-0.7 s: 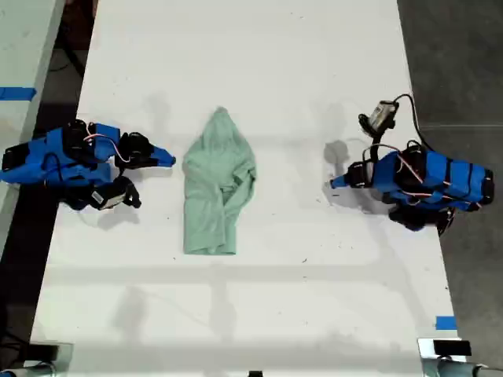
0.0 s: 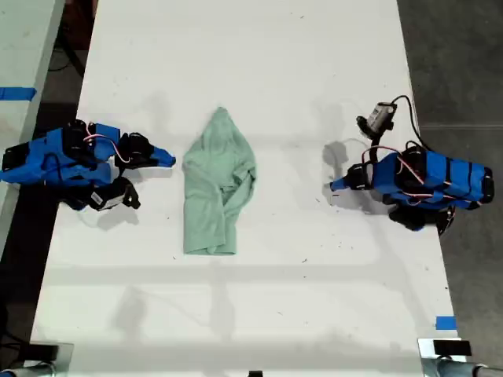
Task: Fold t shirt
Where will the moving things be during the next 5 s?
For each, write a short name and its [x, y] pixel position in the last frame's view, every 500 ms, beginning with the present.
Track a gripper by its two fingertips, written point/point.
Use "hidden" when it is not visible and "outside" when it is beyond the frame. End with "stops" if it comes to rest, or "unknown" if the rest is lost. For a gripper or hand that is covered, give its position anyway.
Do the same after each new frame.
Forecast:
light green t-shirt: [218, 185] [218, 185] [218, 185] [218, 185] [218, 187] [216, 194] [208, 204] [202, 204] [200, 202] stops
robot's left gripper: [175, 165]/[175, 165] [175, 165]/[175, 165] [178, 178]/[178, 178] [200, 217]/[216, 219] [182, 241]/[201, 245] [202, 255]/[203, 256] [197, 272]/[198, 273] [184, 184]/[185, 184] [163, 179]/[180, 175] [151, 169]/[154, 167] [174, 195]/[174, 195]
robot's right gripper: [335, 188]/[334, 188] [335, 188]/[334, 188] [332, 196]/[332, 196] [274, 223]/[258, 230] [239, 241]/[221, 253] [230, 238]/[228, 239] [231, 253]/[230, 254] [224, 160]/[223, 161] [242, 151]/[219, 163] [325, 175]/[322, 176] [342, 209]/[341, 209]

